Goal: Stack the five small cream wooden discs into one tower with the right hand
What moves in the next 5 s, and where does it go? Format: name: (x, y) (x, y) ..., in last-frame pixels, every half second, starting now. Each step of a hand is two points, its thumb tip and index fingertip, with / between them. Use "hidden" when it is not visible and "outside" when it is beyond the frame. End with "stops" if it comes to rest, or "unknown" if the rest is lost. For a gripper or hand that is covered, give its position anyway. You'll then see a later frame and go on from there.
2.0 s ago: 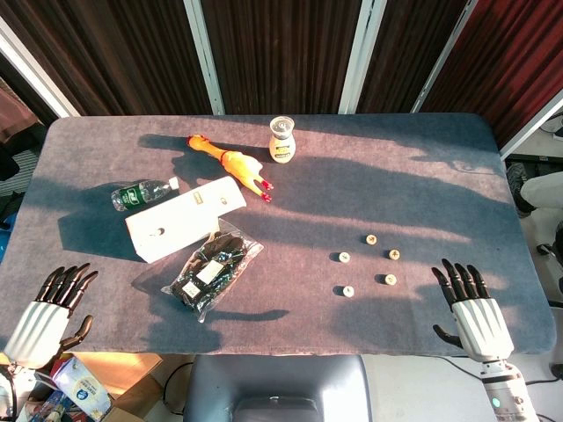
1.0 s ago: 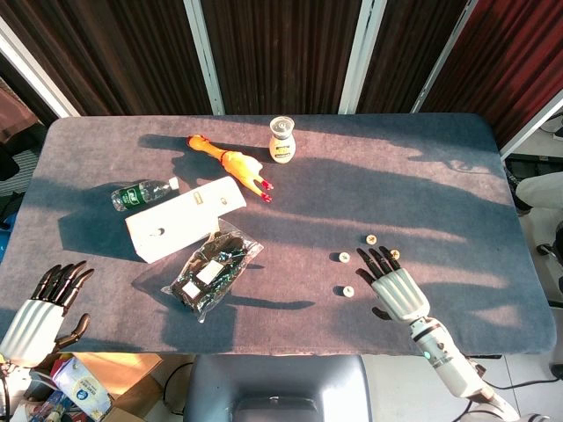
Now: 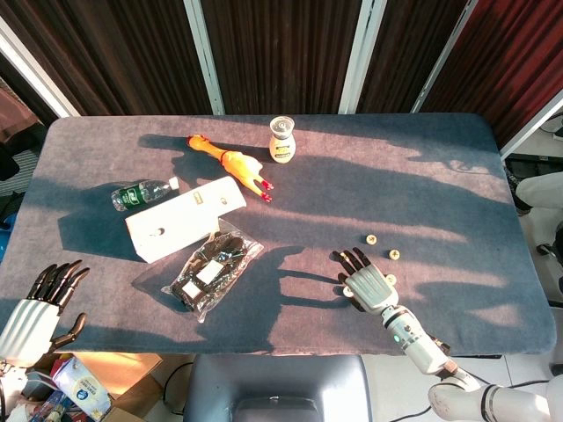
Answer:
cream wooden disc: (348, 291) (348, 291) (368, 282) (386, 278) (391, 279) stops
cream wooden disc: (394, 254) (394, 254) hidden (394, 254) (394, 254) (394, 254) (394, 254) (394, 254) (394, 254) (394, 259) (395, 270)
right robot hand: (350, 297)/(341, 281) (349, 297)/(342, 284) (368, 290)/(363, 275) (386, 286)/(382, 270) (391, 286)/(387, 268) (402, 273)/(397, 252) (402, 262)/(397, 240) (397, 261)/(393, 243) (394, 262)/(391, 247) (394, 266)/(391, 251) (397, 278)/(393, 262)

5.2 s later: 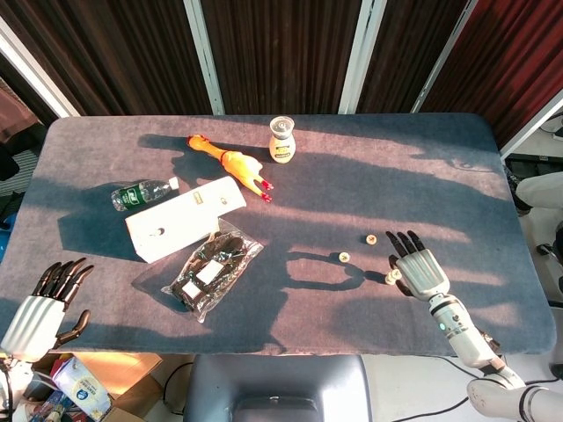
cream wooden disc: (344, 257) (344, 257) (344, 257) (344, 257) (344, 257) (344, 257) (344, 257) (344, 257) (346, 257) (362, 274) (398, 283)
right robot hand: (398, 282)/(393, 266) (397, 283)/(391, 266) (399, 285)/(392, 266) (399, 291)/(392, 271) (400, 284)/(392, 262) (386, 272)/(378, 248) (356, 263)/(349, 244) (344, 265)/(339, 249) (345, 265)/(341, 249) (362, 282)/(356, 266) (398, 291)/(393, 274)

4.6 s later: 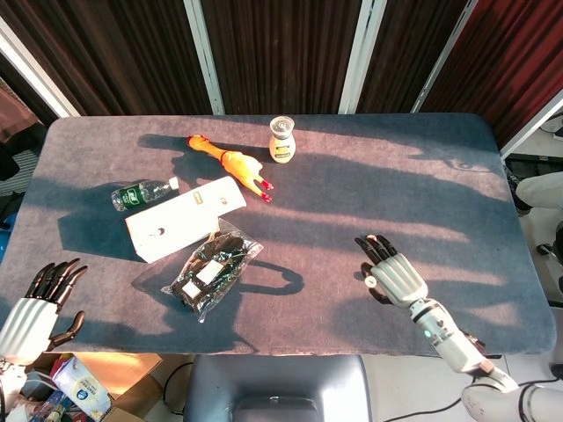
cream wooden disc: (370, 281) (405, 283) (406, 273) (402, 274) (397, 276) stops
right robot hand: (370, 290)/(365, 273) (405, 291)/(399, 274) (406, 280)/(402, 265) (401, 282)/(397, 267) (397, 284)/(393, 268) (397, 282)/(391, 264) (401, 269)/(394, 246) (392, 240)/(389, 221) (375, 245)/(372, 229) (371, 247)/(369, 232) (367, 251)/(365, 236)

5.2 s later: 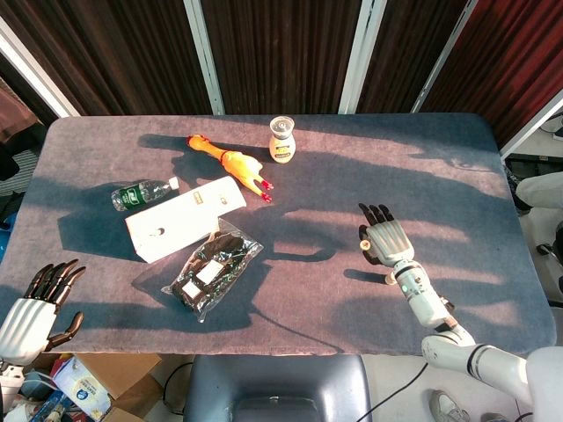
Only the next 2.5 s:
cream wooden disc: (365, 245) (387, 276) (416, 273) (403, 273) (400, 274) (398, 274)
right robot hand: (364, 252)/(362, 237) (387, 284)/(382, 268) (415, 280)/(412, 265) (403, 280)/(398, 265) (400, 282)/(394, 265) (399, 282)/(392, 264)

